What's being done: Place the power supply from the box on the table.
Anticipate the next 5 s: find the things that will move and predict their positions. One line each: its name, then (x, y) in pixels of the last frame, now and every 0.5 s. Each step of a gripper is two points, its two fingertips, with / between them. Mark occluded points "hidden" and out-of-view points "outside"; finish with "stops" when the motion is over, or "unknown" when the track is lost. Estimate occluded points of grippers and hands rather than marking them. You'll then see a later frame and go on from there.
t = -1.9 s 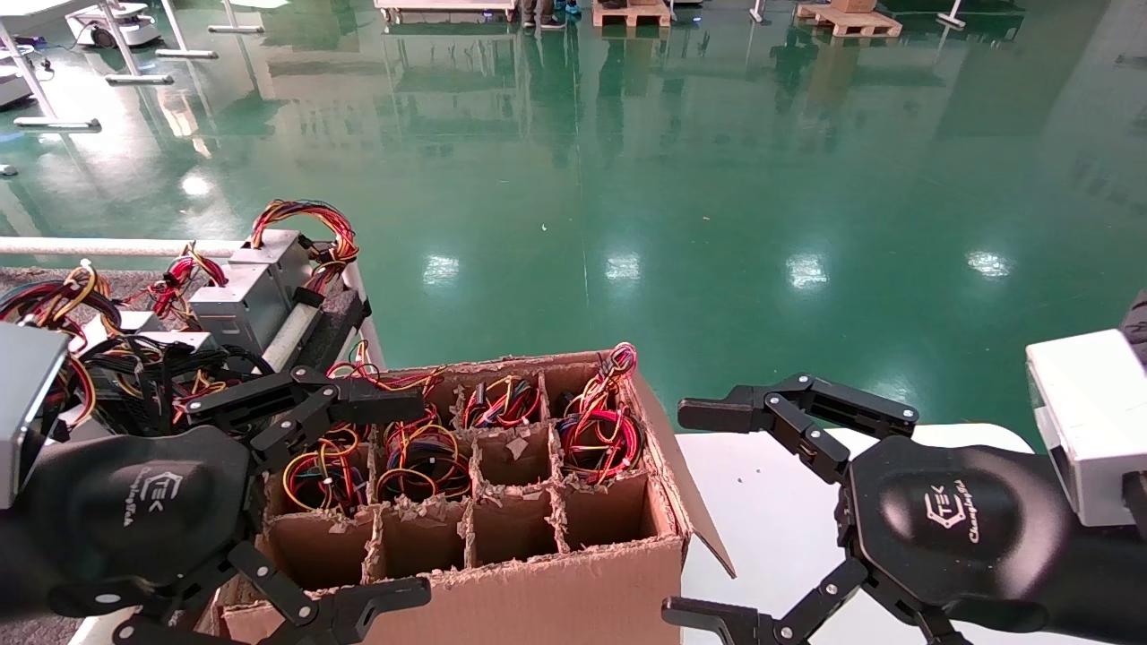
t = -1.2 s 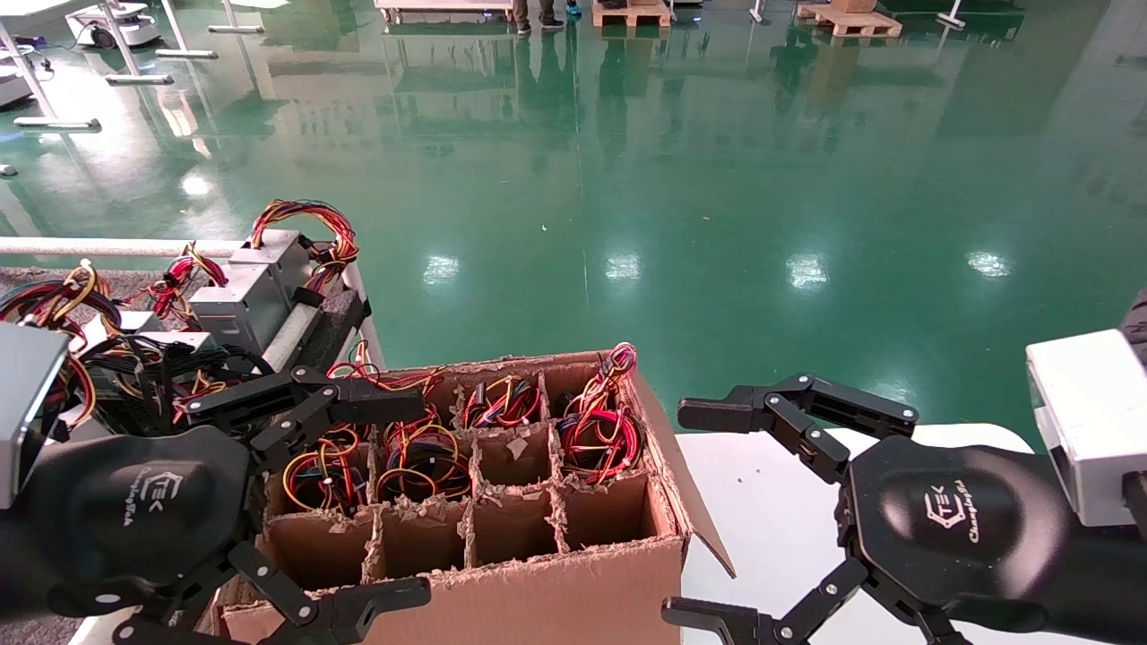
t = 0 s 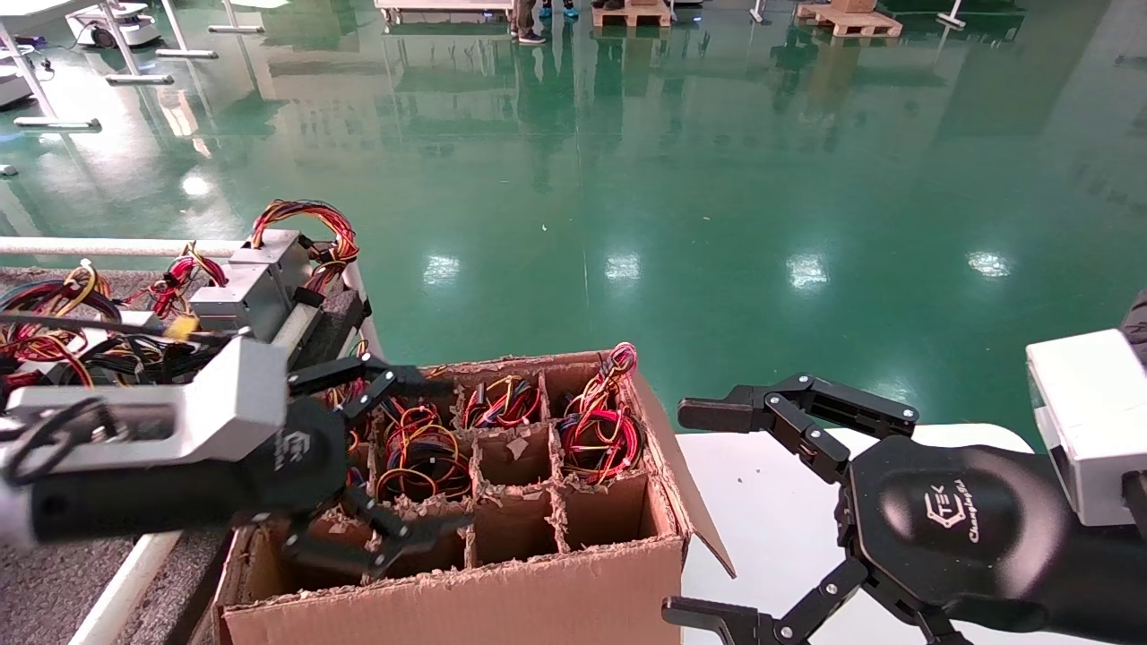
left gripper: (453, 387)/(471, 520) (485, 363)/(502, 483) (519, 375)/(534, 493) (535, 371)/(544, 484) (553, 368)/(558, 476) (568, 366)/(574, 472) (578, 366)/(585, 471) (588, 366)/(595, 469) (591, 360)/(598, 463) (595, 361)/(600, 463) (597, 369)/(600, 470)

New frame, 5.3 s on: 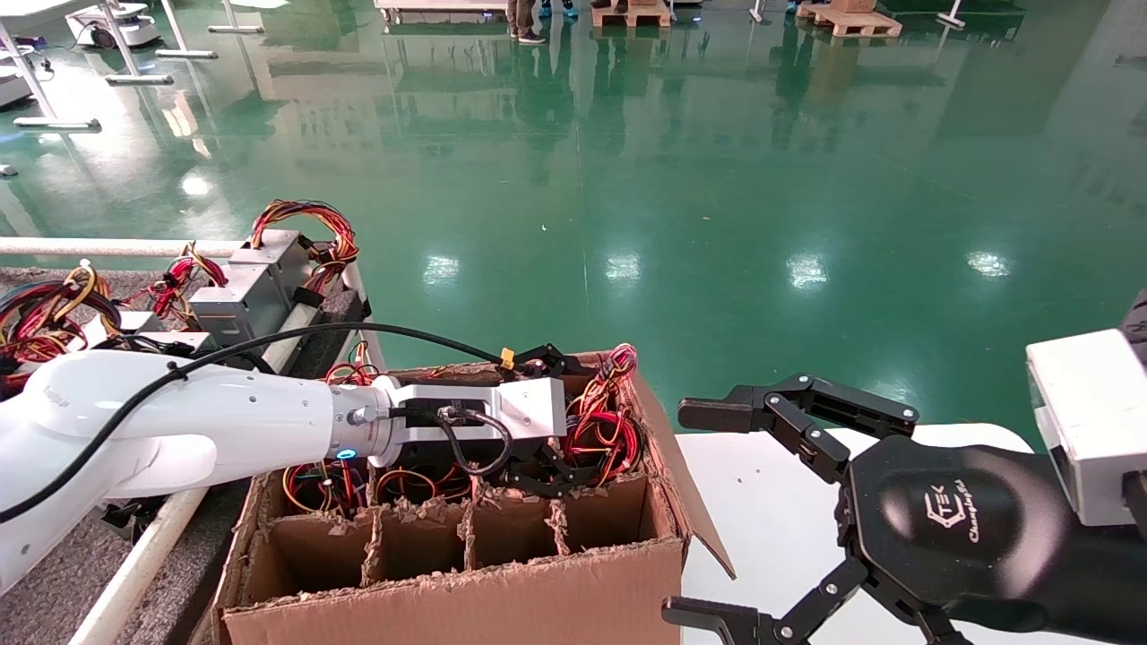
grey power supply with coloured cables: (597, 457) (599, 457) (600, 453) (600, 453) (602, 448) (602, 443) (597, 405) (593, 370) (574, 290) (489, 208) (358, 151)
left gripper: (597, 371)/(600, 471) (597, 369)/(599, 469) (597, 364)/(599, 457) (606, 364)/(602, 432) (608, 373)/(604, 405) (606, 374)/(604, 392) (599, 308)/(597, 326) (588, 229)/(588, 247) (562, 110)/(562, 132) outside outside

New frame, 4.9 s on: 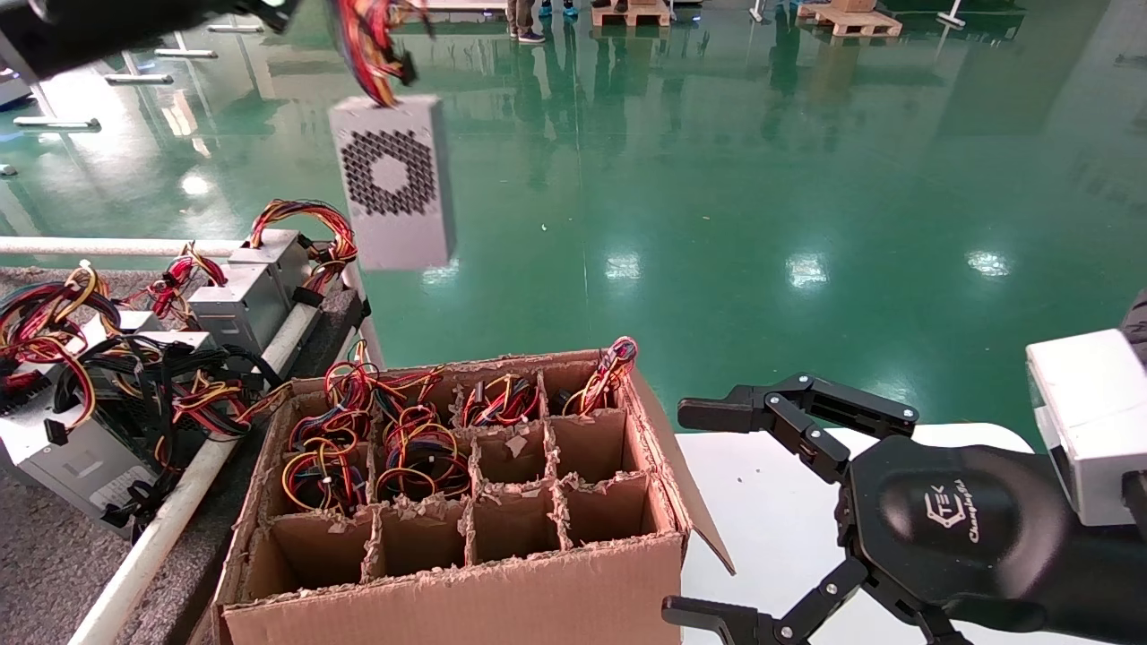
grey power supply with coloured cables: (391, 158) (226, 124) (153, 146) (80, 169) (7, 192) hidden (7, 279) hidden hidden (6, 276) (12, 247)

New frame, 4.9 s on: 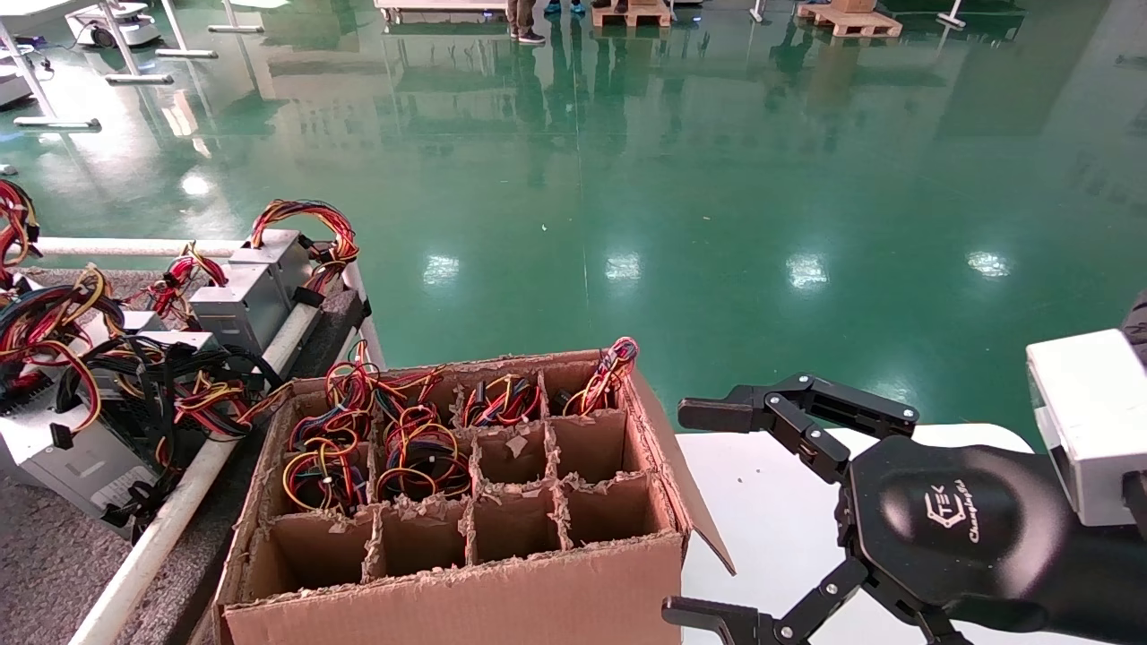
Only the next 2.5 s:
grey power supply with coloured cables: (11, 247) (18, 249) (22, 254) (22, 261) (27, 266) (31, 270)

